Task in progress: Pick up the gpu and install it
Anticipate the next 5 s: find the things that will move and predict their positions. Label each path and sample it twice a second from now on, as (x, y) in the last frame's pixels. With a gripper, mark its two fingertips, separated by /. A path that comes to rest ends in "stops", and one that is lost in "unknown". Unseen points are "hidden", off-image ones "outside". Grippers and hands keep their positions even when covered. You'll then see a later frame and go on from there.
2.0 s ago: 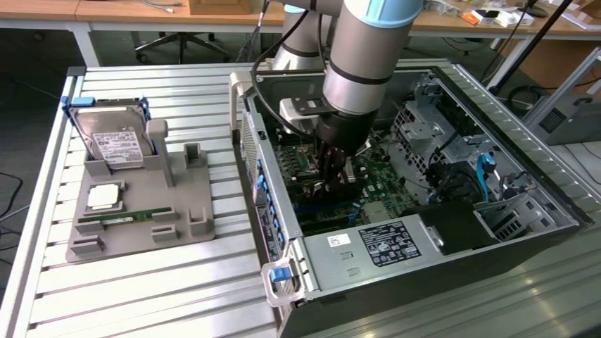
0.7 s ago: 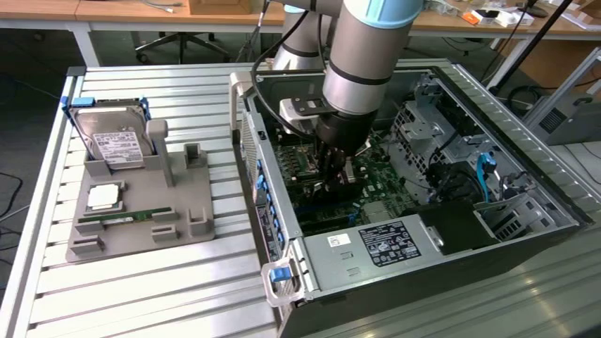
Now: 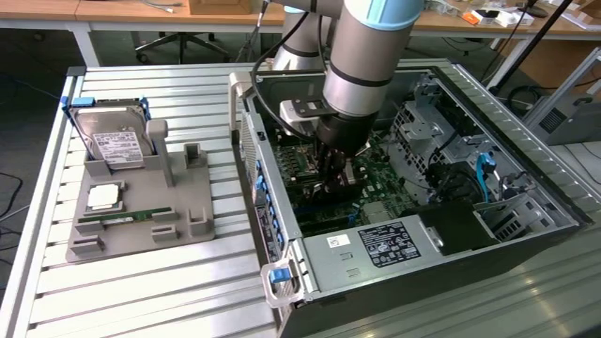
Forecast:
gripper: (320, 187)/(324, 195) (321, 189)/(324, 197) (321, 190)/(324, 197) (320, 187)/(326, 200) (319, 183)/(328, 203) (320, 178)/(329, 198) (321, 174)/(330, 193) (321, 174)/(330, 193) (321, 174)/(330, 193) (321, 174)/(330, 194) (323, 178)/(332, 197)

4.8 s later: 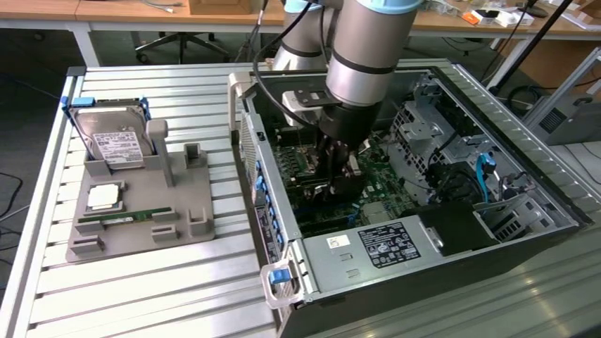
gripper: (321, 177)/(330, 196) (324, 180)/(333, 199) (324, 180)/(333, 199) (326, 186)/(330, 195) (326, 186)/(330, 194) (326, 186)/(330, 194) (326, 186)/(330, 194) (326, 185)/(330, 193) (326, 183)/(329, 190) (324, 177)/(328, 185) (324, 176)/(327, 184)

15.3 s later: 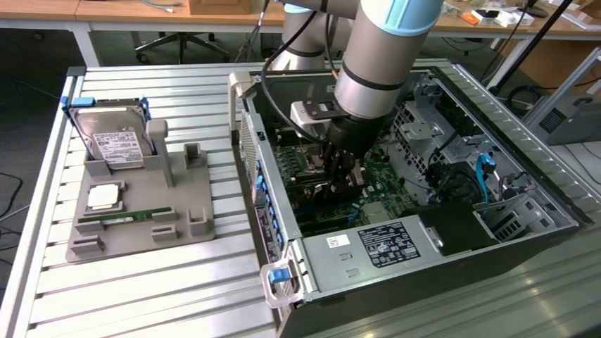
gripper: (326, 185)/(330, 193) (326, 185)/(330, 194) (326, 186)/(329, 195) (325, 187)/(329, 195) (325, 187)/(329, 195) (326, 187)/(329, 195) (325, 187)/(329, 195) (325, 187)/(329, 195) (324, 184)/(330, 198) (325, 181)/(331, 196) (328, 172)/(335, 187)

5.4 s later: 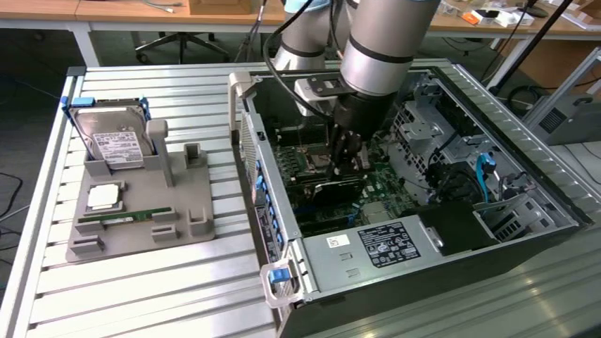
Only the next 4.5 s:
gripper: (331, 173)/(334, 180) (346, 175)/(347, 175) (358, 173)/(358, 173) (358, 173)/(359, 173) (356, 173)/(356, 174) (336, 175)/(336, 175) (318, 178)/(319, 178) (310, 182)/(310, 182) stops

